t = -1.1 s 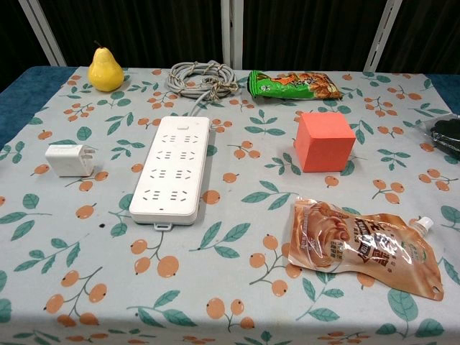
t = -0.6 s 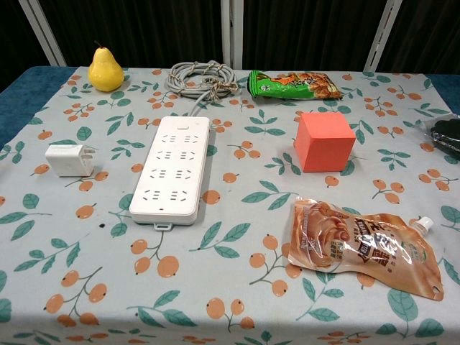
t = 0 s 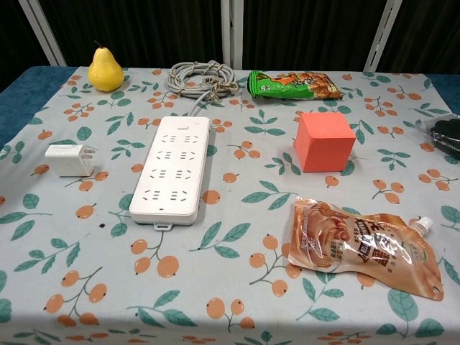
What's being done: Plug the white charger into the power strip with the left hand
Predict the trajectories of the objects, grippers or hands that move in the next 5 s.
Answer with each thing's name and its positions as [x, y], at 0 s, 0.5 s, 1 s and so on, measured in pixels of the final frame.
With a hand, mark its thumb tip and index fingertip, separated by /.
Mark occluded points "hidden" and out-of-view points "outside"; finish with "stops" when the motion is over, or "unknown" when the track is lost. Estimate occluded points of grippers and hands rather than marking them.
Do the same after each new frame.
white charger: [70, 160] [70, 160] [82, 160] [106, 158] [113, 158] [113, 158] [113, 158] [113, 158] [112, 153] [116, 136] [143, 108]
left robot hand: outside [45, 150]/[63, 74] [59, 150]/[81, 75] [87, 145]/[113, 69] [93, 145]/[122, 74] [97, 157]/[116, 107] [110, 168]/[120, 141] [114, 168]/[125, 145] [115, 164]/[125, 142] [120, 145]/[129, 124] [147, 119]/[159, 95]

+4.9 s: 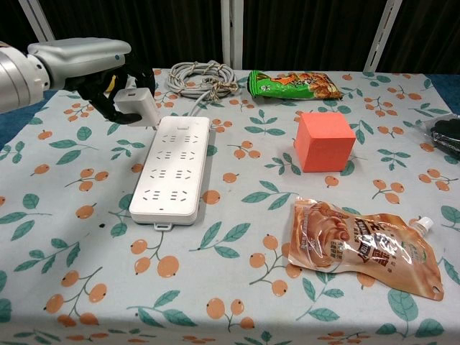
white charger: [137, 107] [167, 112] [167, 119] [164, 120] [162, 121] [160, 120] [158, 121] [162, 126] [164, 127] [161, 129] [160, 128]
left robot hand: [141, 118]/[153, 95] [170, 121]/[180, 97] [171, 128]/[181, 105] [168, 129]/[179, 106] [165, 130]/[176, 108] [163, 129]/[174, 108] [161, 130]/[173, 110] [167, 136]/[178, 115] [169, 138]/[181, 117] [155, 135]/[167, 112] [111, 118]/[121, 74]

